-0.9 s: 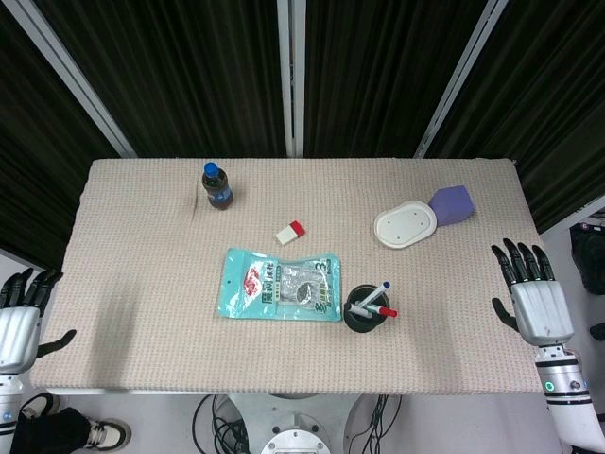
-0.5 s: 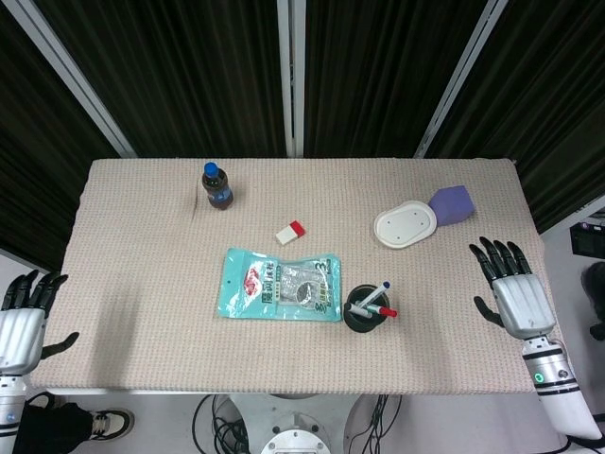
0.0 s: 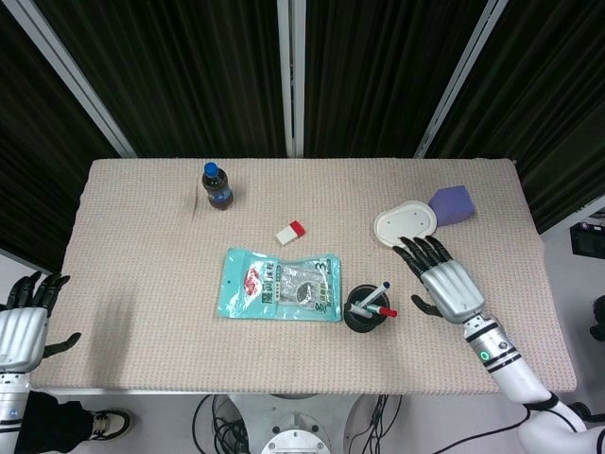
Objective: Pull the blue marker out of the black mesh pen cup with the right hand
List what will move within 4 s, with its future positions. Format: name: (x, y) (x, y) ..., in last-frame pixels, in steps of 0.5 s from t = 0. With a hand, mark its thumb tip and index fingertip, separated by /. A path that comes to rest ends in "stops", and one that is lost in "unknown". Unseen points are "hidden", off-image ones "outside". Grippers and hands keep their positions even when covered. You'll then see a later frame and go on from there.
blue-capped white marker: (371, 298) (371, 298) (371, 298) (371, 297) (375, 293) (396, 280) (428, 269) (423, 275) (417, 311)
right robot hand: (413, 297)/(394, 248) (390, 296)/(374, 266) (386, 294)/(376, 275) (386, 292)/(380, 279) (391, 289)/(387, 279) (416, 281)/(412, 270) (444, 274)/(441, 264) (435, 280)/(432, 271) (438, 299)/(426, 251)
human hand: outside (20, 280)/(27, 276) (28, 274)/(37, 270) (18, 294)/(27, 289) (17, 290)/(25, 286) (26, 267)/(33, 264) (22, 289)/(32, 286) (8, 316)/(18, 311) (16, 295)/(26, 287)

